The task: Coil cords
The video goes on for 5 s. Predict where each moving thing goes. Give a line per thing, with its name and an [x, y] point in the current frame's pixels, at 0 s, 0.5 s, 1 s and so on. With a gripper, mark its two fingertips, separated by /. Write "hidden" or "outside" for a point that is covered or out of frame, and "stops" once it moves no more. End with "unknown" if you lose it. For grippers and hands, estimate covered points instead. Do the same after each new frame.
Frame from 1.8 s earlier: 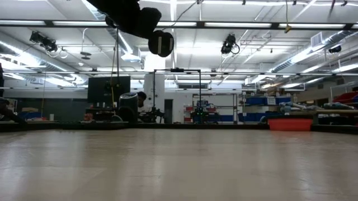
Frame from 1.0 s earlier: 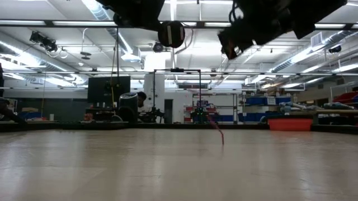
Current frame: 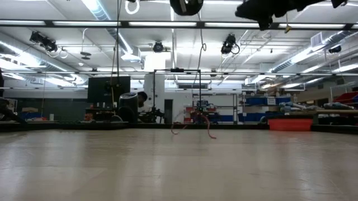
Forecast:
black spool: [186, 2] [197, 0] [196, 0] [202, 1] [202, 10] [206, 18] [214, 24] [207, 21] [206, 15] [203, 18] [199, 22]
red cord: [198, 96] [205, 90] [205, 90] [213, 90] [216, 92] [222, 94] stops
robot's left gripper: outside outside outside outside [193, 6]/[193, 6] [190, 17]/[192, 12] [191, 16]/[192, 11] [190, 18]/[191, 13] [190, 17]/[192, 12] [195, 12]/[195, 11] [193, 16]/[193, 16]
robot's right gripper: [237, 10]/[236, 14] outside outside outside [208, 5]/[207, 7] [210, 17]/[210, 17] [222, 20]/[222, 20] [215, 18]/[215, 18] [213, 9]/[213, 9] [205, 17]/[205, 17] [220, 9]/[219, 13]

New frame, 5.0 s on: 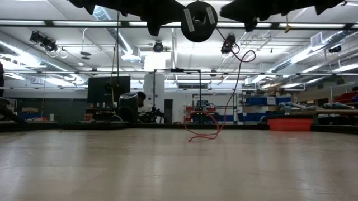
black spool: [199, 22] [198, 24] [198, 24] [186, 46] [187, 40] [192, 28] [186, 44] [180, 52] [188, 30] [186, 33] [184, 39]
red cord: [223, 94] [222, 94] [221, 93] [222, 87] [210, 77] [203, 99] [224, 81] [227, 64] [220, 91] [228, 88] [238, 79]
robot's left gripper: [193, 15]/[193, 15] [192, 17]/[192, 17] [193, 15]/[193, 15] [180, 40]/[180, 40] [181, 33]/[181, 33] [186, 21]/[186, 21] [182, 37]/[182, 37] [175, 45]/[175, 45] [181, 24]/[181, 24] [183, 10]/[183, 10] [181, 23]/[181, 23]
robot's right gripper: [222, 11]/[221, 14] [229, 36]/[227, 40] [223, 47]/[221, 49] [225, 29]/[225, 30] [207, 4]/[207, 4] [210, 78]/[210, 78] [237, 24]/[237, 24] outside [199, 29]/[199, 29] [205, 94]/[205, 94] [235, 74]/[235, 74]

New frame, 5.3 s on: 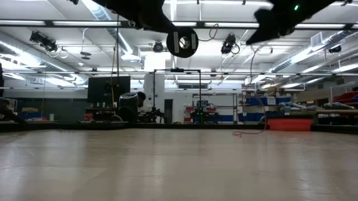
black spool: [182, 42] [164, 52] [175, 26] [185, 33] [160, 54] [152, 39] [168, 10] [174, 21] [162, 38] [139, 39] [152, 20]
red cord: [244, 75] [231, 59] [219, 73] [223, 85] [235, 61] [246, 69] [238, 89] [235, 84] [242, 66] [255, 45] [284, 91]
robot's left gripper: [178, 33]/[178, 33] [159, 45]/[159, 45] [166, 20]/[166, 20] [185, 15]/[185, 15] [156, 50]/[156, 50] [147, 30]/[147, 30] [159, 2]/[159, 2] outside [160, 36]/[160, 36] [138, 27]/[138, 27] [146, 11]/[146, 11]
robot's right gripper: [247, 42]/[247, 42] outside [219, 1]/[219, 1] [239, 75]/[239, 75] [251, 17]/[251, 17] outside [231, 29]/[231, 29] [247, 74]/[247, 74] [259, 23]/[259, 23] outside outside

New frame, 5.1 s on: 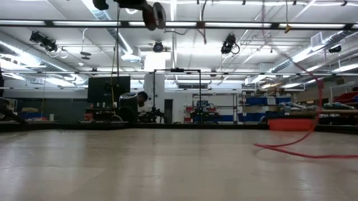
black spool: [154, 17] [182, 0] [189, 22] [163, 46] [145, 39] [157, 22] [177, 23] [166, 48] [145, 57] [139, 46] [156, 31]
red cord: [290, 100] [279, 108] [253, 99] [240, 72] [231, 69] [245, 81] [253, 89] [248, 77] [229, 53] [192, 23] [209, 36]
robot's left gripper: [148, 8]/[148, 8] outside [184, 12]/[184, 12] [160, 40]/[160, 40] [139, 27]/[139, 27] [141, 23]/[141, 23] outside [156, 47]/[156, 48] [145, 48]/[145, 48] [137, 36]/[137, 36] [149, 23]/[150, 23]
robot's right gripper: outside [230, 74]/[230, 74] [247, 73]/[247, 73] [250, 30]/[250, 30] outside outside [252, 48]/[252, 48] [263, 36]/[263, 36] outside outside outside

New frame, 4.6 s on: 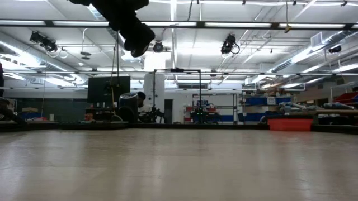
black spool: [138, 44] [161, 27] [197, 0] [174, 33] [152, 66] [145, 52] [171, 27] [196, 7] [168, 41] [140, 75] [138, 52]
red cord: [185, 17] [215, 41] [270, 104] [259, 91] [248, 77] [240, 65] [263, 91] [249, 105] [241, 89] [233, 72] [238, 65]
robot's left gripper: [136, 35]/[136, 35] [156, 19]/[157, 19] outside [188, 23]/[188, 23] [152, 55]/[152, 55] [142, 42]/[142, 43] [170, 20]/[171, 20] outside [156, 72]/[156, 73] [139, 76]/[139, 77] [136, 44]/[136, 44]
robot's right gripper: outside outside [262, 70]/[262, 70] [270, 79]/[270, 79] [256, 18]/[256, 18] outside [260, 27]/[259, 27] [268, 85]/[268, 85] [274, 59]/[274, 59] outside outside

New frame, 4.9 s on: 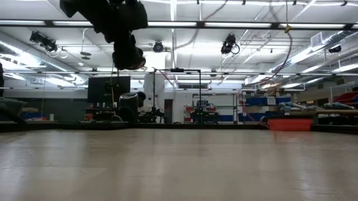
black spool: [133, 58] [160, 28] [193, 4] [164, 65] [135, 94] [121, 93] [125, 64] [149, 45] [180, 24] [160, 38] [139, 51]
red cord: [240, 60] [231, 85] [229, 104] [219, 121] [221, 92] [218, 61] [213, 51] [248, 80] [247, 102] [244, 87] [242, 73]
robot's left gripper: [135, 49]/[136, 49] [154, 20]/[155, 20] outside [168, 55]/[168, 55] [128, 94]/[128, 94] [127, 80]/[127, 80] [125, 55]/[125, 55] [145, 38]/[146, 38] [186, 10]/[187, 9] [160, 70]/[160, 70] [130, 80]/[130, 80]
robot's right gripper: outside [248, 1]/[248, 2] [249, 86]/[249, 86] [266, 66]/[266, 66] [265, 2]/[265, 2] outside outside outside [252, 70]/[252, 70] [265, 64]/[265, 64] [257, 9]/[257, 9]

